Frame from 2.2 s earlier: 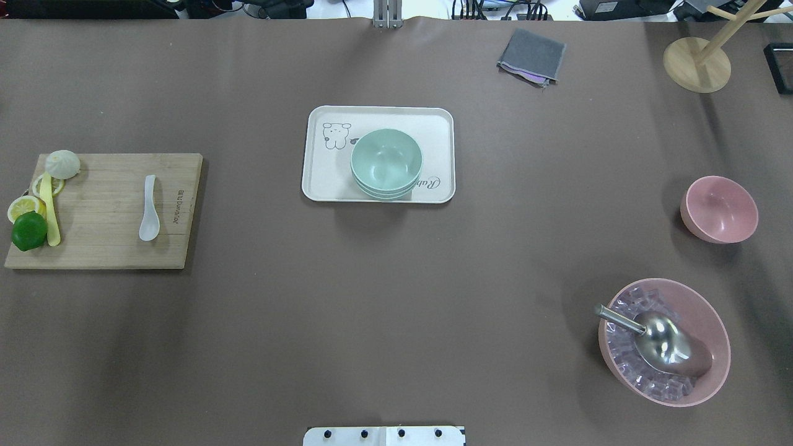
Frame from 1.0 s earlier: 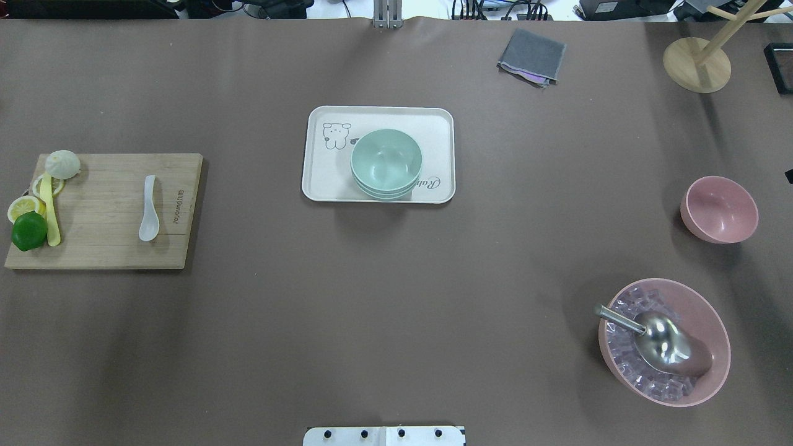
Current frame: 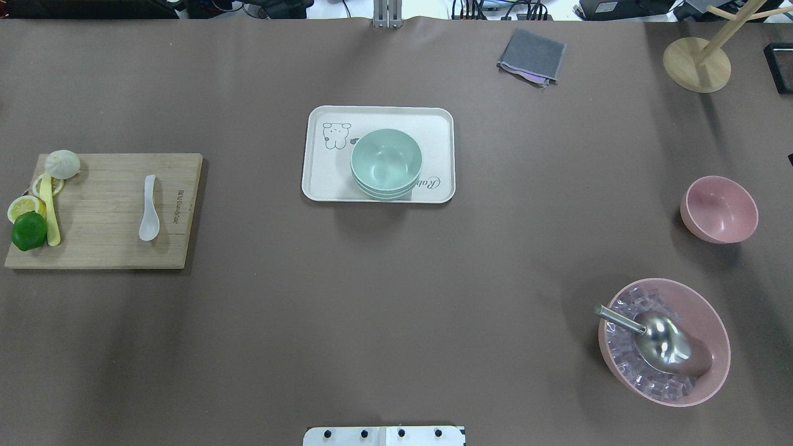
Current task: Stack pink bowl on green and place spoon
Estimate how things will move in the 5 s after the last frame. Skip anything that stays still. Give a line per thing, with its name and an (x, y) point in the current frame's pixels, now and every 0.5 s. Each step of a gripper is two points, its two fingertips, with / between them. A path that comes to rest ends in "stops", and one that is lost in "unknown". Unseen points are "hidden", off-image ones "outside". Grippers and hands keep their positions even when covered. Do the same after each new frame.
small pink bowl: (720, 209) (720, 209) (720, 209) (720, 209) (720, 209) (720, 209) (712, 203) (703, 195) (643, 162) (499, 123) (413, 126)
robot's left gripper: outside outside outside outside outside outside outside outside outside outside/(43, 158) (41, 159)/(89, 153)
robot's right gripper: outside outside (783, 173)/outside (754, 186)/outside (732, 185)/(773, 179) (722, 192)/(757, 189) (731, 202)/(757, 199) (741, 204)/(744, 204) (668, 152)/(670, 153) (518, 136)/(520, 137) (434, 151)/(436, 152)

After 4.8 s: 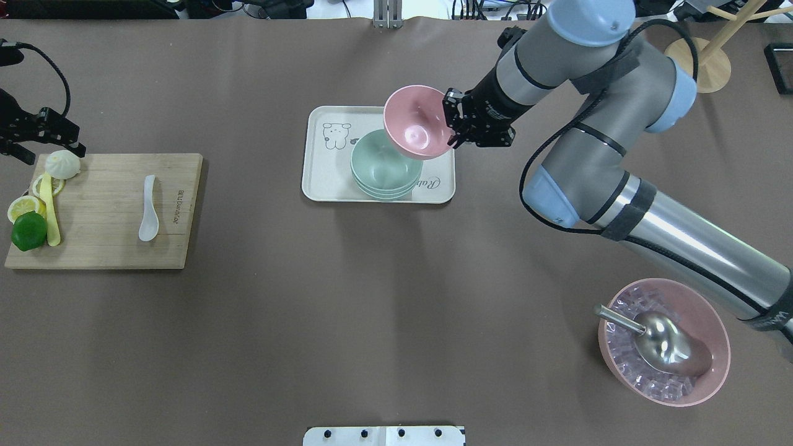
small pink bowl: (420, 121) (403, 132) (385, 143) (385, 156) stops
robot's left gripper: (33, 160)/(80, 154) (49, 161)/(97, 154) (73, 175)/(120, 168) (103, 193)/(148, 186) (122, 198)/(152, 193) (140, 201)/(151, 199) (141, 199)/(159, 196) (139, 200)/(158, 197) (137, 203)/(162, 195) (135, 208)/(165, 192) (140, 212)/(166, 197)
robot's right gripper: (454, 142)/(456, 144) (422, 156)/(424, 158) (414, 162)/(417, 163) (409, 162)/(418, 168) (397, 145)/(436, 169) (405, 136)/(446, 163) (407, 136)/(448, 162) (407, 135)/(448, 162) (413, 139)/(454, 165) (420, 138)/(461, 165) (503, 111)/(544, 140)

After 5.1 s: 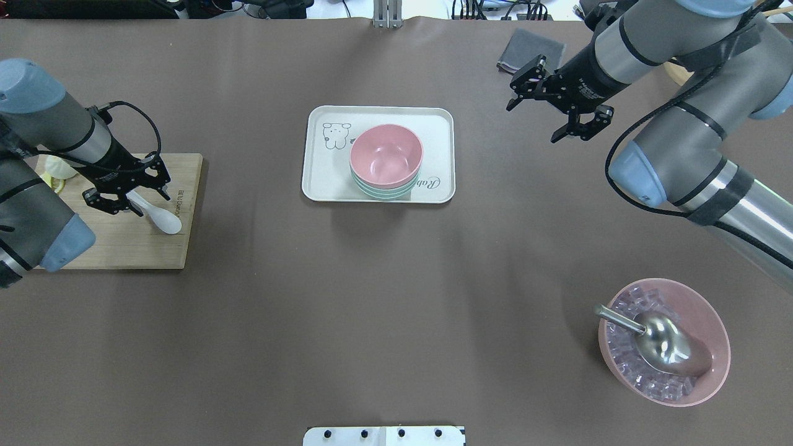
white soup spoon: (155, 212) (155, 212) (158, 213) (171, 208) (222, 180) (309, 153) (355, 150) (374, 152) stops
robot's left gripper: (141, 212)/(166, 198) (144, 217)/(168, 204) (153, 217)/(166, 209) (163, 214)/(175, 206) (223, 182)/(234, 175) (305, 150)/(317, 143) (365, 149)/(377, 142) (362, 151)/(393, 134) (253, 168)/(295, 151) (79, 214)/(121, 214) outside
robot's right gripper: (510, 109)/(550, 138) (523, 101)/(564, 130) (526, 98)/(566, 128) (533, 91)/(573, 122) (600, 81)/(640, 110) (707, 118)/(748, 134) (728, 135)/(768, 148) (729, 137)/(770, 150) (738, 138)/(780, 151) (771, 150)/outside outside

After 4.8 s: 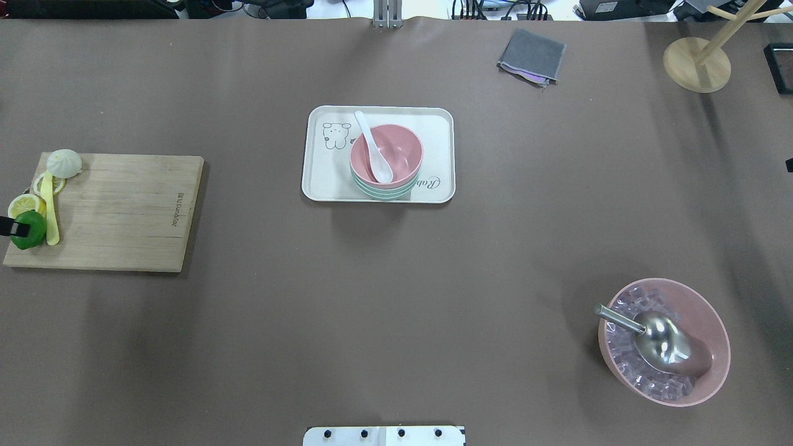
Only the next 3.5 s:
robot's left gripper: outside/(27, 231) outside outside outside outside outside outside outside
robot's right gripper: (790, 167)/outside outside outside outside outside outside stops

